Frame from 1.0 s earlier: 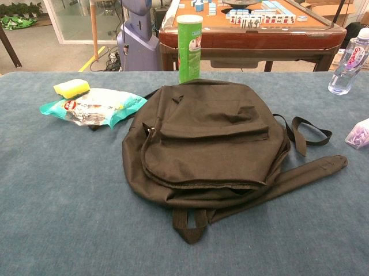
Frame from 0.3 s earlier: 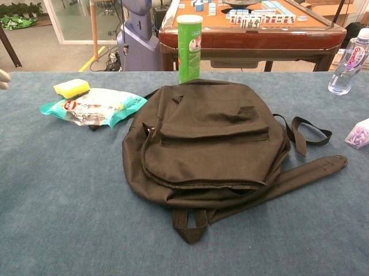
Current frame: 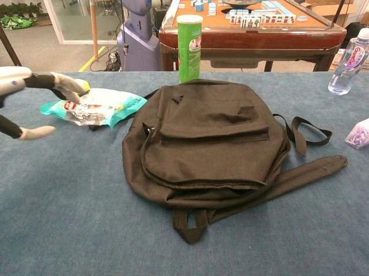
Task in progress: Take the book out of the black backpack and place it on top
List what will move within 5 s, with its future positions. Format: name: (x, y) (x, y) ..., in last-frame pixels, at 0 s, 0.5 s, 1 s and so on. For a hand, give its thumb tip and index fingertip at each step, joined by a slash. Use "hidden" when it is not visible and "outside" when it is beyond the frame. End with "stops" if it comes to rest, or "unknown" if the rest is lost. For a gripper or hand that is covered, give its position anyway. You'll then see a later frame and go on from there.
black backpack: (205, 146) (205, 146) (205, 146) (205, 145) (206, 144) (207, 136) stops
left robot hand: (55, 129)/(85, 92) (124, 164)/(159, 123) (158, 177)/(194, 138) (187, 161)/(202, 131) (212, 121)/(212, 87) (199, 101)/(200, 69) (195, 93)/(195, 63) (195, 95)/(194, 64) (193, 96)/(192, 66) (189, 96)/(187, 67) (186, 97)/(184, 69)
right robot hand: outside outside outside outside outside (327, 145)/(351, 142) (292, 146)/(308, 141) (263, 157)/(247, 138) (259, 166)/(243, 152) (239, 163)/(224, 141) (231, 167)/(217, 145)

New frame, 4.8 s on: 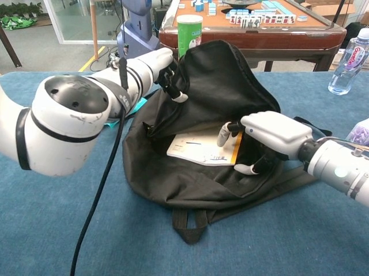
black backpack: (206, 135) (205, 135) (203, 134) (202, 133) (202, 133) (201, 133) (202, 132) (202, 134) (203, 143) stops
white and yellow book: (208, 141) (207, 140) (205, 138) (205, 137) (205, 137) (204, 135) (206, 126) (242, 80) (302, 44) (305, 50) (260, 72)
left robot hand: (187, 97)/(185, 68) (184, 97)/(181, 70) (181, 97)/(178, 71) (179, 97)/(175, 71) (179, 98)/(175, 73) (174, 96)/(169, 74) (168, 94)/(162, 73) (162, 100)/(157, 78) (149, 125)/(160, 97) (103, 109)/(122, 71) (64, 97)/(81, 58)
right robot hand: (234, 167)/(220, 145) (225, 167)/(212, 145) (219, 163)/(207, 141) (219, 158)/(208, 137) (221, 155)/(211, 136) (218, 149)/(214, 141) (216, 126)/(213, 121) (278, 28)/(271, 26) outside outside (264, 39)/(259, 33)

